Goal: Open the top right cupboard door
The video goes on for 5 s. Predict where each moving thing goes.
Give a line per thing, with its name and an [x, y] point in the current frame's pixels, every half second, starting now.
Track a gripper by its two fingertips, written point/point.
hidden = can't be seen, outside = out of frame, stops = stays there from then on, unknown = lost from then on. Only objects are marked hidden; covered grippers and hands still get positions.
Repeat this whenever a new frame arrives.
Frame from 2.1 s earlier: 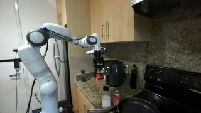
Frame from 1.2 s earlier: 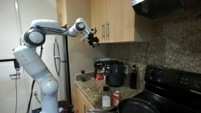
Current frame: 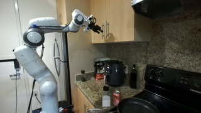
gripper: [103, 32]/[100, 33] [108, 31]/[105, 31] [109, 30]/[108, 30] [108, 30]/[108, 30] [107, 29]/[107, 29] [101, 23]/[101, 23] [99, 20]/[99, 21] [99, 24]/[97, 26] [101, 25]/[98, 27] [104, 27]/[102, 29] [105, 27]/[103, 30]

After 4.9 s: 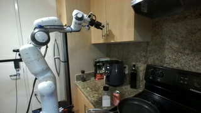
wooden cupboard door: [120, 20] [120, 20] [120, 20] [120, 20] [120, 20] [119, 20] [117, 20] [115, 20] [113, 20] [111, 20] [111, 20]
gripper: [104, 27]/[103, 29] [107, 29]/[105, 31] [108, 27]/[107, 30] [109, 27]/[108, 30] [108, 29]/[108, 29] [108, 29]/[108, 29] [105, 28]/[105, 28] [100, 27]/[100, 27] [95, 25]/[95, 25] [90, 24]/[90, 24] [91, 41]/[92, 41]

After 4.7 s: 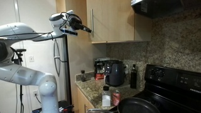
wooden cupboard door: [111, 20] [112, 20] [114, 20] [115, 20] [116, 20] [117, 20] [119, 20] stops
gripper: [90, 30]/[91, 31] [89, 46]/[89, 46] [89, 49]/[89, 49] [92, 39]/[92, 39] [92, 29]/[92, 30] [98, 26]/[96, 28] [98, 24]/[95, 26] [101, 26]/[98, 28] [106, 28]/[103, 29] [109, 27]/[106, 28] [109, 27]/[108, 27]

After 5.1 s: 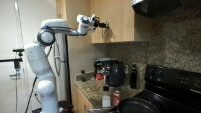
wooden cupboard door: [120, 20] [120, 20] [119, 20] [116, 20] [113, 20] [111, 20] stops
gripper: [109, 27]/[108, 27] [108, 27]/[108, 27] [105, 26]/[105, 26] [101, 25]/[101, 25] [96, 22]/[96, 22] [92, 21]/[92, 21] [92, 24]/[92, 24] [88, 26]/[88, 26] [86, 37]/[86, 37] [84, 43]/[84, 43] [87, 38]/[87, 38]

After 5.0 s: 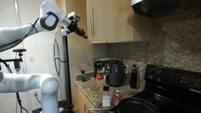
wooden cupboard door: [111, 20] [111, 20] [111, 20] [111, 20] [111, 20] [111, 20] [115, 19] [117, 19] [111, 20] stops
gripper: [87, 38]/[87, 38] [83, 27]/[83, 27] [92, 24]/[91, 25] [94, 23]/[92, 24] [94, 11]/[93, 15] [89, 0]/[91, 6] [94, 6]/[99, 10] [102, 33]/[105, 31] [90, 43]/[91, 39] [89, 41]/[87, 38] [94, 33]/[90, 30]

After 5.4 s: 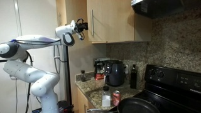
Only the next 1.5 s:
gripper: [95, 25]/[92, 23] [95, 23]/[94, 20] [96, 22]/[96, 17] [95, 21]/[97, 15]

